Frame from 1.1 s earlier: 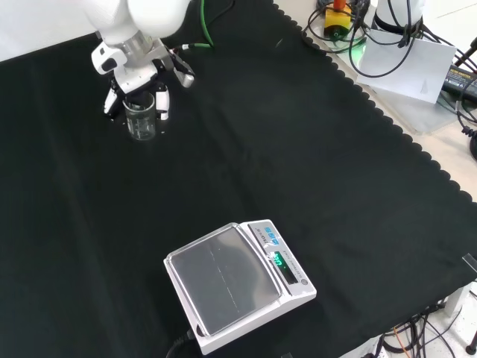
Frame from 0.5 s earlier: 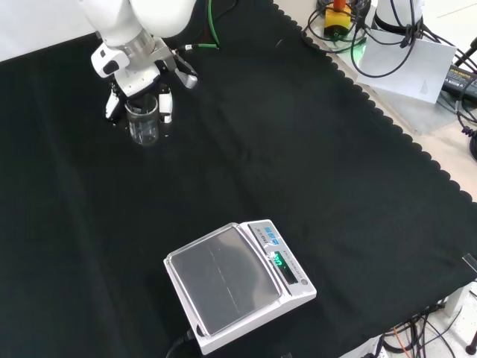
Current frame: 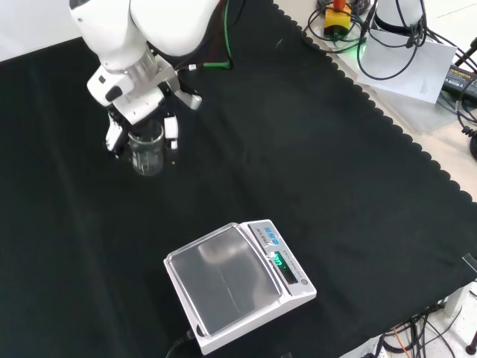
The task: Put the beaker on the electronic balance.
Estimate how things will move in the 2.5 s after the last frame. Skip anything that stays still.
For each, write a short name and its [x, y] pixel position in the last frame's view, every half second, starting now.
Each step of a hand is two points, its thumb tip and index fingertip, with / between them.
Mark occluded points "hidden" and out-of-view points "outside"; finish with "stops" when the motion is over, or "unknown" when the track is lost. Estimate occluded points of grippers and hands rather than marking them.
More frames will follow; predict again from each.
clear glass beaker: [147, 148] [176, 202] [211, 230] [230, 243] stops
white robot hand: [171, 158]/[127, 157] [203, 207]/[157, 216] [235, 229]/[192, 247] [254, 239]/[212, 263] [257, 239]/[198, 280] [261, 236]/[186, 271]

